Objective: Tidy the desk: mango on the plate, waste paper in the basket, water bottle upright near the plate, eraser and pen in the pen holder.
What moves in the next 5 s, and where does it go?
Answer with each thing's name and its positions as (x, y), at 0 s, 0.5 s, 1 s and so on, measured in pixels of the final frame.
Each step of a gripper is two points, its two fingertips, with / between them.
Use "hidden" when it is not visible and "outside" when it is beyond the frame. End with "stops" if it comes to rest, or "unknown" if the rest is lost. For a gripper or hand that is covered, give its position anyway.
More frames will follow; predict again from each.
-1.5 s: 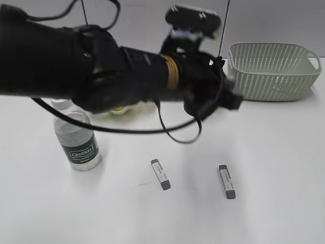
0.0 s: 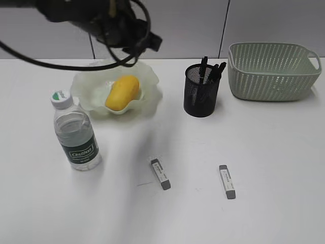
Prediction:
grey and white eraser: (161, 174) (161, 174) (161, 174) (161, 174) (161, 174) (161, 174) (162, 174) (163, 166) (168, 124) (193, 70) hidden
robot's left gripper: (129, 42)/(143, 48) outside/(10, 137) outside stops
robot's right gripper: outside outside outside outside (232, 135)/(247, 128) (155, 156)/(170, 147) (156, 168)/(170, 159) (153, 171)/(168, 162) (157, 94)/(165, 91) (197, 30)/(204, 29) (199, 50)/(217, 45)

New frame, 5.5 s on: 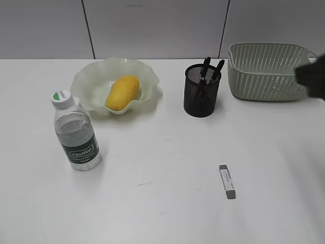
grey and white eraser: (227, 181) (227, 181) (227, 181) (227, 181) (227, 181) (226, 178) (221, 78) (209, 56) hidden hidden hidden
robot's left gripper: outside outside (13, 63)/(27, 68) (195, 155)/(219, 171) (214, 159)/(241, 165) (216, 172)/(231, 177) (229, 95)/(236, 98) (214, 22)/(220, 23) (199, 44)/(213, 47) (159, 21)/(176, 27) outside/(16, 51)
robot's right gripper: (305, 73)/outside outside stops

